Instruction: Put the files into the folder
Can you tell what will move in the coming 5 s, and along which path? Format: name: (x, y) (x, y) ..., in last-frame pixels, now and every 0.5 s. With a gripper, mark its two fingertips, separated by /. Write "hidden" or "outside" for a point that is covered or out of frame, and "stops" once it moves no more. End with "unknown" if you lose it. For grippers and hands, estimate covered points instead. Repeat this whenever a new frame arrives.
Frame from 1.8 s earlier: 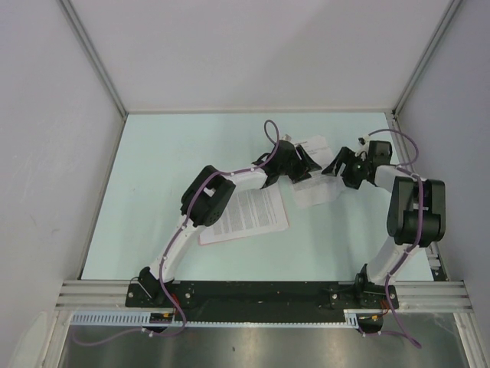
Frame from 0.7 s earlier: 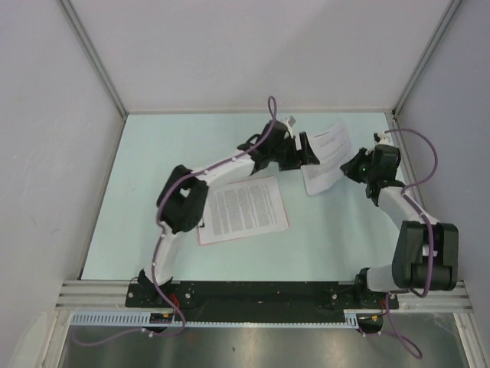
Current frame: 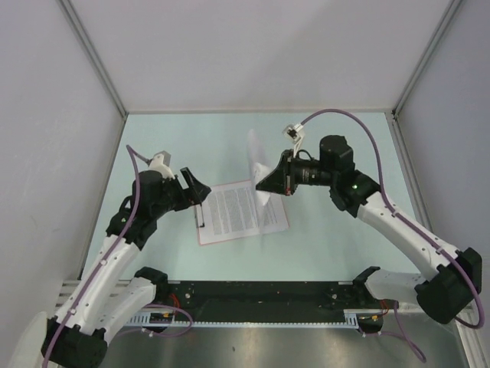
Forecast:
printed paper sheet: (259, 182) (256, 198) (268, 203) (259, 203) (257, 202) (257, 204) (253, 200) (251, 200) (250, 202) (249, 204) (249, 206)
robot's left gripper: (188, 194)/(208, 188) (188, 200)/(208, 194) (192, 198)/(211, 192) (197, 200)/(215, 195) (198, 203)/(216, 198) (195, 206)/(214, 199) (188, 207)/(206, 199) (181, 209)/(200, 201) (185, 213)/(201, 206) (190, 215)/(205, 210) (192, 213)/(205, 210)
robot's right gripper: (257, 185)/(257, 185) (284, 193)/(284, 193) (303, 205)/(303, 205) (294, 197)/(294, 197) (293, 192)/(301, 195) (290, 206)/(292, 207) (289, 185)/(289, 185) (282, 207)/(282, 207) (281, 181)/(281, 181) (283, 187)/(283, 187) (280, 186)/(280, 186)

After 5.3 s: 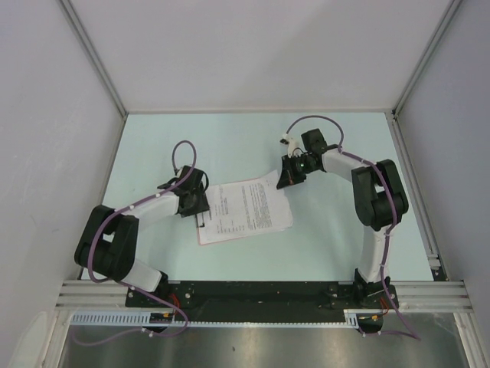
pink clipboard: (239, 209) (239, 209) (239, 209) (240, 209) (242, 210) (243, 210) (243, 211) (243, 214) (231, 211) stops
robot's left gripper: (193, 213)/(205, 209) (195, 210)/(202, 208) (195, 210)/(202, 208) (194, 211)/(205, 208) (193, 218)/(205, 214) (194, 217)/(207, 213) (202, 213)/(202, 213) (203, 213)/(203, 213) (206, 215)/(206, 215) (187, 212)/(202, 206) (181, 221)/(195, 215)
robot's right gripper: (278, 187)/(278, 187) (276, 188)/(282, 188) (279, 195)/(281, 195) (281, 193)/(281, 193) (290, 191)/(290, 191) (289, 193)/(289, 193) (287, 194)/(287, 194) (285, 198)/(285, 198) (285, 201)/(285, 201) (283, 198)/(283, 198) (281, 195)/(281, 195)

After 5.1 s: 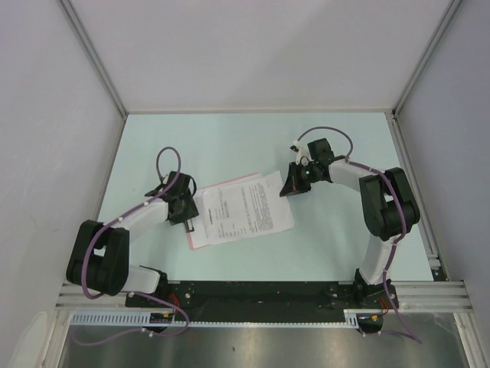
printed paper sheet: (247, 209) (246, 209) (245, 208) (244, 207) (243, 207) (243, 208) (243, 210) (242, 211) (242, 211) (242, 211) (236, 209)
pink clipboard: (229, 210) (232, 211) (233, 210) (234, 210) (237, 209) (239, 209) (240, 210) (239, 211) (238, 211) (238, 211) (233, 211)
robot's left gripper: (182, 220)/(194, 215) (187, 217)/(195, 214) (186, 218)/(199, 215) (195, 212)/(195, 212) (199, 211)/(199, 211) (201, 211)/(201, 211) (203, 213)/(203, 213) (195, 215)/(208, 210) (209, 187)/(222, 185) (221, 185)/(232, 182) (195, 206)/(209, 200)
robot's right gripper: (281, 194)/(281, 194) (281, 194)/(281, 194) (281, 194)/(281, 194) (280, 192)/(280, 192) (277, 193)/(277, 193) (278, 198)/(278, 198) (277, 198)/(277, 198) (275, 199)/(277, 199) (293, 190)/(307, 192) (254, 238)/(269, 236) (241, 239)/(255, 237)

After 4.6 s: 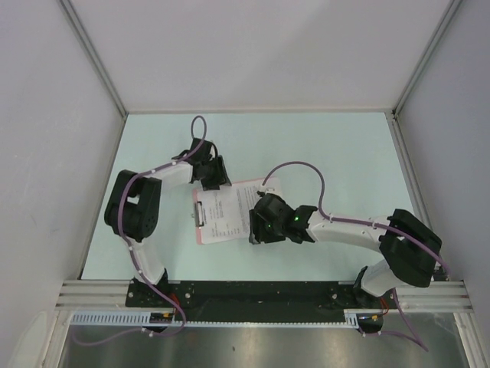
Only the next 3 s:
printed paper sheet: (242, 211) (235, 209) (227, 202) (229, 202) (217, 208) (194, 222) (192, 223)
pink clipboard: (238, 211) (232, 211) (224, 204) (227, 204) (215, 211) (193, 224) (190, 224)
robot's left gripper: (218, 188)/(229, 185) (191, 200)/(205, 194) (226, 193)/(242, 192) (270, 176)/(286, 184) (253, 183)/(267, 190) (220, 193)/(235, 198) (206, 125)/(235, 131)
robot's right gripper: (251, 239)/(265, 238) (238, 235)/(252, 233) (261, 204)/(279, 204) (319, 196)/(339, 203) (318, 197)/(336, 204) (310, 198)/(328, 204) (308, 198)/(331, 201)

